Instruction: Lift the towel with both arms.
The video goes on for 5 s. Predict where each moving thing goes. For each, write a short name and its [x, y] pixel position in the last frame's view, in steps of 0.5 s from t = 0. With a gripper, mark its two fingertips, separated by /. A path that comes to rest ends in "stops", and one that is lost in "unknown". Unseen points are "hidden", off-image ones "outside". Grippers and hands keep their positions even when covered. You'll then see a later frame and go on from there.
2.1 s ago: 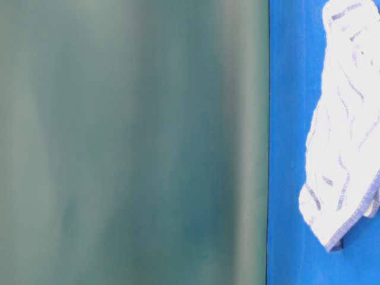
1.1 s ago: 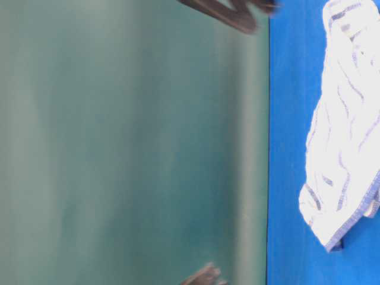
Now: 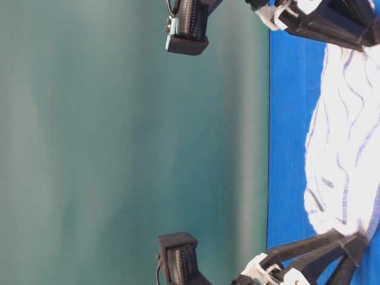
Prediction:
white towel with blue stripes: [349, 132] [266, 147] [184, 163] [89, 180] [105, 178] [206, 164] [346, 148] [346, 148] [346, 148] [347, 147] [337, 145]
left gripper: [358, 236]/[365, 239] [240, 248]/[245, 252] [122, 261]/[126, 264] outside outside outside [123, 240]/[134, 248] [290, 237]/[316, 257] [363, 230]/[379, 253] [369, 228]/[379, 240] [348, 230]/[353, 233]
right gripper: [374, 45]/[379, 40] [254, 45]/[259, 41] [135, 45]/[138, 41] outside outside outside [128, 66]/[134, 62] [270, 71]/[280, 67] [344, 70]/[366, 67] [356, 70]/[369, 66] [340, 71]/[346, 67]

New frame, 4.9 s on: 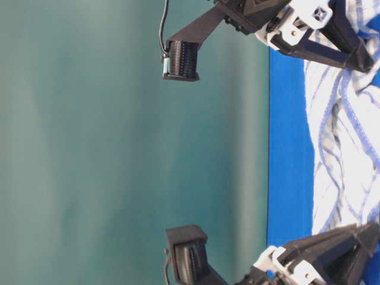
white towel with blue stripes: [348, 145] [288, 145] [194, 145] [115, 148] [143, 143] [250, 128] [334, 116] [334, 116] [334, 115] [335, 113] [333, 120]
left gripper: [373, 226]/[378, 229] [238, 246]/[243, 250] [83, 245]/[87, 250] [0, 254]/[4, 260] outside outside [120, 225]/[130, 229] [251, 215]/[280, 221] [343, 205]/[378, 211] [359, 196]/[370, 199] [353, 221]/[359, 225]
right gripper: [366, 69]/[372, 65] [229, 79]/[235, 75] [90, 75]/[95, 71] [5, 70]/[9, 66] outside outside [131, 60]/[137, 57] [250, 58]/[266, 55] [343, 56]/[363, 52] [357, 52]/[364, 48] [339, 50]/[345, 46]

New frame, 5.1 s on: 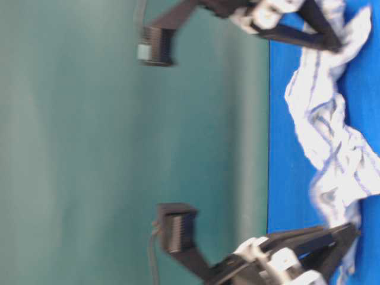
white towel with blue stripes: [332, 122] [226, 143] [120, 165] [64, 169] [163, 166] [343, 162] [343, 162] [343, 162] [343, 161] [343, 160] [295, 165]
left gripper: [351, 227]/[357, 231] [205, 253]/[210, 256] [59, 279]/[63, 280] outside outside [68, 271]/[75, 276] [217, 266]/[225, 275] [338, 262]/[350, 281] [379, 254]/[379, 267] [379, 259]/[379, 265] [292, 264]/[298, 269]
right gripper: [335, 49]/[340, 46] [188, 59]/[193, 55] [41, 68]/[45, 64] outside outside [42, 82]/[51, 76] [199, 86]/[211, 82] [327, 81]/[349, 74] [372, 91]/[379, 81] [371, 103]/[376, 97] [272, 102]/[277, 98]

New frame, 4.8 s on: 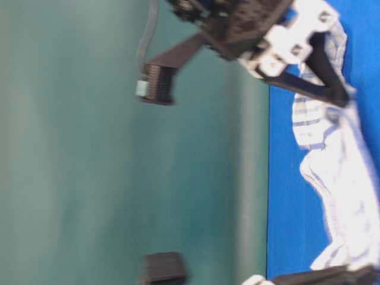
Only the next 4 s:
white towel with blue stripes: [337, 159] [232, 173] [148, 181] [96, 181] [271, 195] [336, 185] [341, 181] stops
left gripper: [369, 269]/[376, 274] [175, 257]/[180, 261] [59, 249]/[63, 254] outside outside [24, 248]/[46, 240] [116, 241]/[123, 247] [230, 245]/[249, 256] [312, 252]/[344, 261]
right gripper: [342, 105]/[347, 100] [167, 97]/[172, 93] [62, 93]/[67, 89] outside outside [25, 89]/[34, 82] [103, 83]/[109, 80] [215, 78]/[223, 74] [301, 96]/[321, 95]

